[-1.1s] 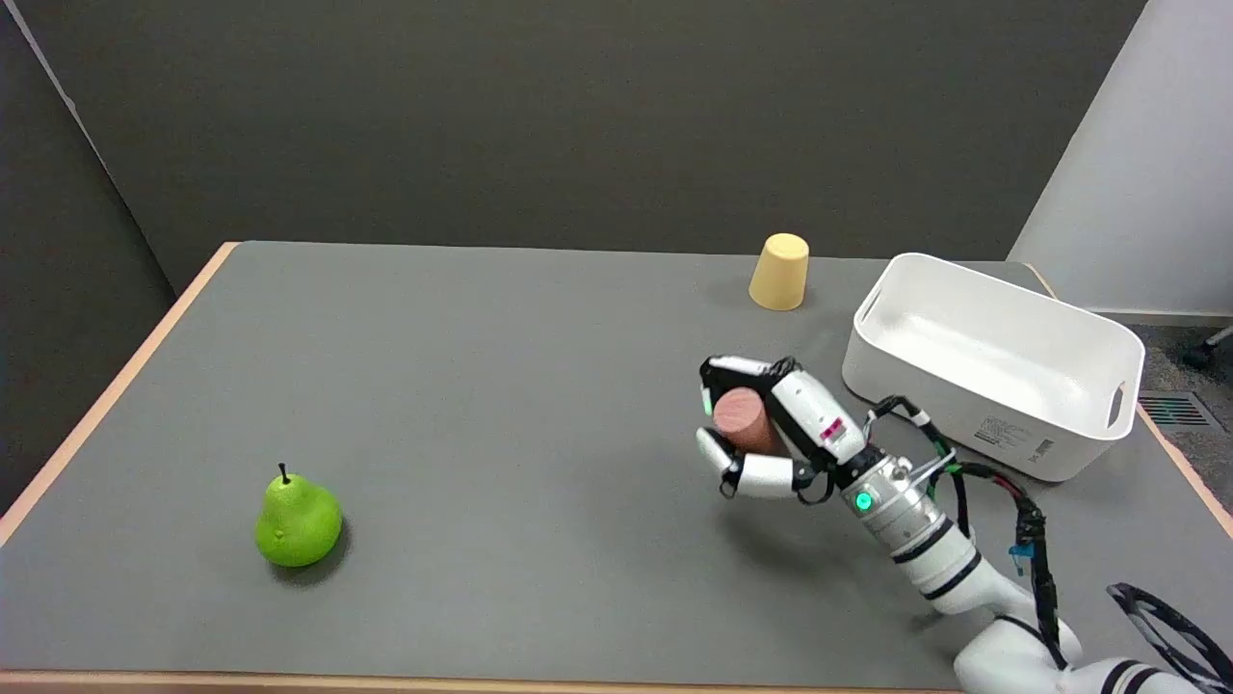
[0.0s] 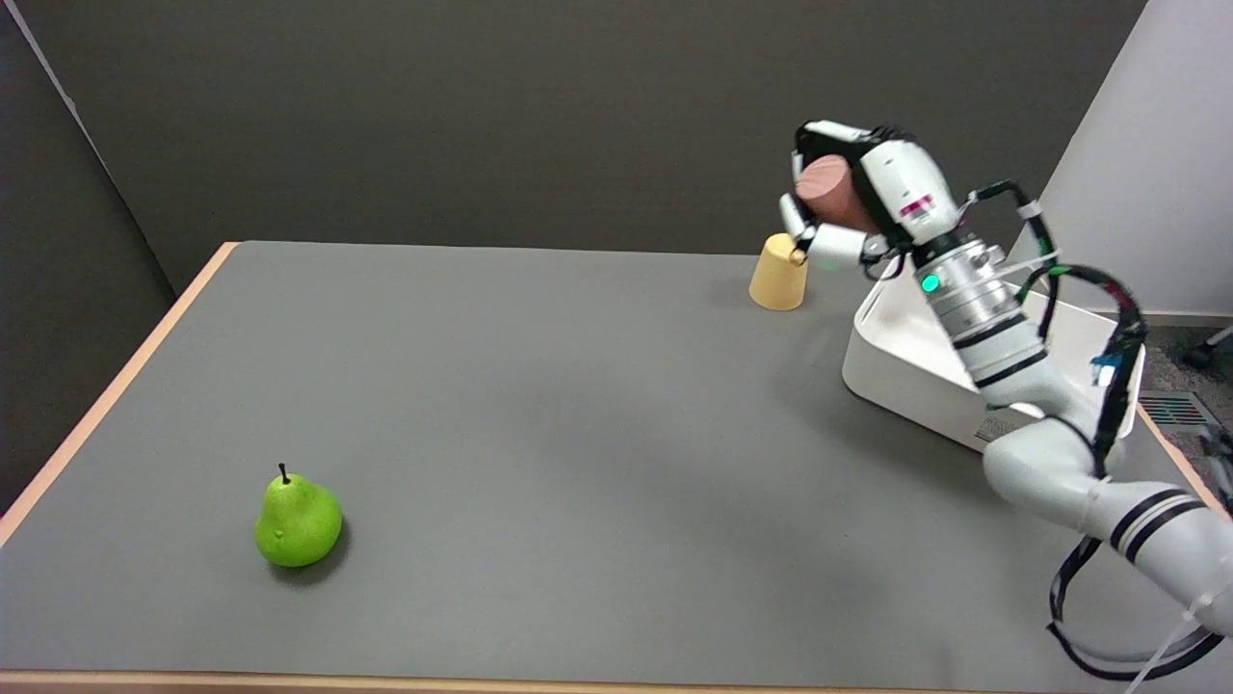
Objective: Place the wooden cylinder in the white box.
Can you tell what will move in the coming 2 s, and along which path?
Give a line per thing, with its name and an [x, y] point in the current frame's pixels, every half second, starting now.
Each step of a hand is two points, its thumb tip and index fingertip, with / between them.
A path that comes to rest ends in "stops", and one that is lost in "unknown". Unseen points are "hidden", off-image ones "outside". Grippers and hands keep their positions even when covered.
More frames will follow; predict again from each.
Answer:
wooden cylinder: [832, 193] [909, 200] [965, 262] [935, 304] [906, 345]
white five-fingered robot hand: [786, 200]/[798, 175] [865, 204]/[879, 181] [925, 262]/[938, 237] [907, 256]/[938, 200] [890, 251]/[938, 164]

